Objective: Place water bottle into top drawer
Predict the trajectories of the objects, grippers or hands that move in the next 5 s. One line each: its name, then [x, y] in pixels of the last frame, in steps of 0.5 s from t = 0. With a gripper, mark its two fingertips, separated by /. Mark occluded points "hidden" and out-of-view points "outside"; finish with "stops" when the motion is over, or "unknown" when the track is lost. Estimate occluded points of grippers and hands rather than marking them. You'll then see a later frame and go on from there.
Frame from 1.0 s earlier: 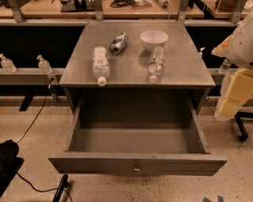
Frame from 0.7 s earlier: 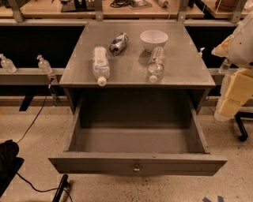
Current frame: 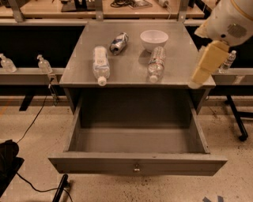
clear water bottle with red-edged label: [157, 64] [157, 64] [157, 64] [157, 64] [157, 64] [157, 63] [158, 61] [158, 57] [159, 54] [154, 63] [147, 86]
robot gripper with yellow fingers: [193, 86]/[195, 33] [164, 64]/[183, 28] [149, 64]/[182, 39] [142, 67]/[184, 52] [141, 70]/[184, 64] [146, 73]/[171, 70] [152, 74]/[168, 69] [159, 74]/[170, 65] [165, 73]/[172, 60] [162, 81]/[169, 67] [156, 103]/[161, 85]

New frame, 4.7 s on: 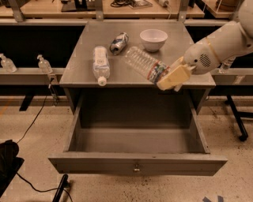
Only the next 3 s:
clear water bottle with red-edged label: [151, 68] [144, 95] [141, 112] [139, 123] [137, 133] [136, 136] [134, 144]
robot gripper with yellow fingers: [159, 86]/[166, 72] [155, 112]/[158, 92] [152, 126]/[154, 106] [150, 135]/[151, 116] [148, 144]/[147, 127] [149, 147]/[147, 124] [153, 155]/[145, 117]

